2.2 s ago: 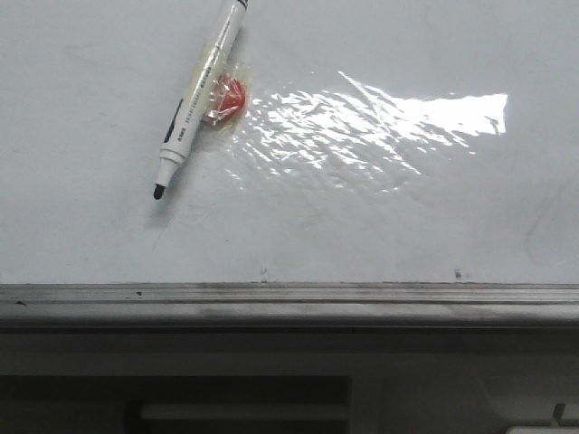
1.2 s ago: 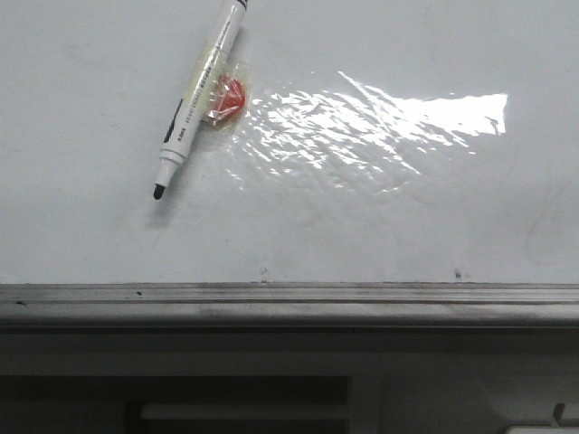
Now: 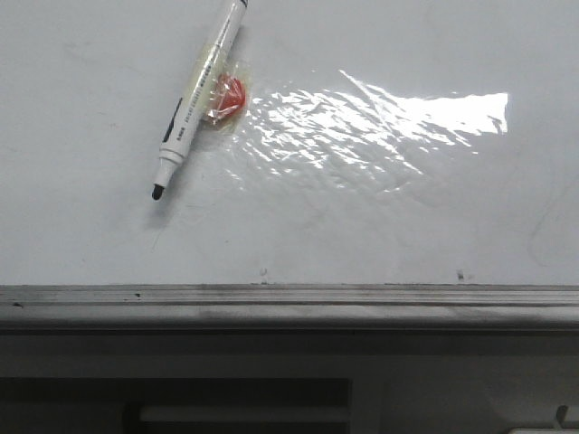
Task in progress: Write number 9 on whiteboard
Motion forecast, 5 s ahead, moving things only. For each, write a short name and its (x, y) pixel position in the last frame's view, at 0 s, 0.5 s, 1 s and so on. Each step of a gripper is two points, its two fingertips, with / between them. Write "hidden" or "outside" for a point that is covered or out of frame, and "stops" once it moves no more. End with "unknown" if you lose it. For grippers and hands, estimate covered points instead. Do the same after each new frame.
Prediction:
white marker with taped red magnet: (204, 95) (204, 95) (204, 95) (217, 99) (249, 108) (281, 117) (287, 139) (307, 121) (347, 57) (354, 19) (376, 6)
left gripper: outside outside outside (194, 138)/(138, 145) (210, 185)/(171, 163) (227, 231)/(203, 182) (228, 280)/(210, 212) (210, 198)/(191, 144) (192, 29)/(172, 14) outside outside
right gripper: outside outside outside outside outside outside (303, 70)/(333, 41) (201, 56)/(262, 41) outside outside outside

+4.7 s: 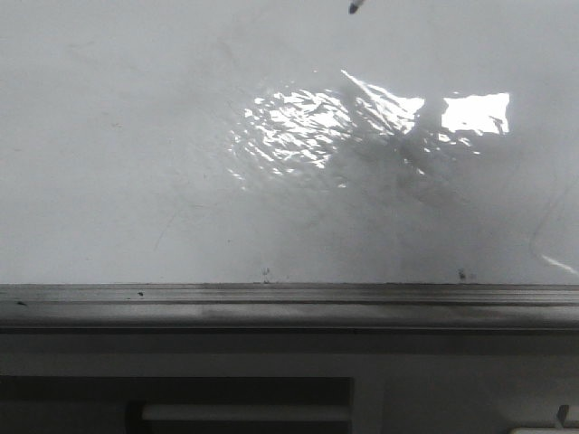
white marker with taped red magnet: (356, 4) (389, 8) (371, 15) (407, 15) (414, 12) (411, 9) (440, 77) (445, 63) (441, 50) (372, 45) (313, 67)
left gripper: outside outside outside outside outside outside outside outside (264, 222)/(232, 172) (289, 190)/(251, 139) (299, 208)/(257, 139)
right gripper: outside outside outside outside outside outside outside (414, 9)/(443, 0) outside outside (226, 16)/(271, 0)

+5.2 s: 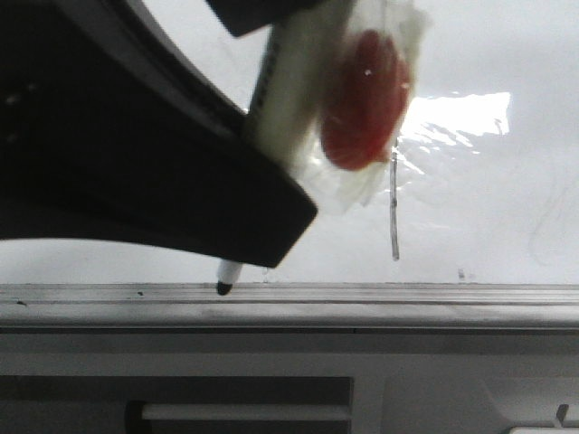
white marker with taped red magnet: (303, 81) (285, 113) (243, 96) (201, 80) (201, 100) (201, 120) (203, 125) stops
left gripper: (295, 235)/(252, 154) (282, 244)/(237, 179) (251, 188)/(207, 156) (220, 131)/(177, 132) (217, 110)/(149, 116) (214, 89)/(120, 101) (50, 34)/(23, 45) (2, 18)/(0, 29) outside outside outside

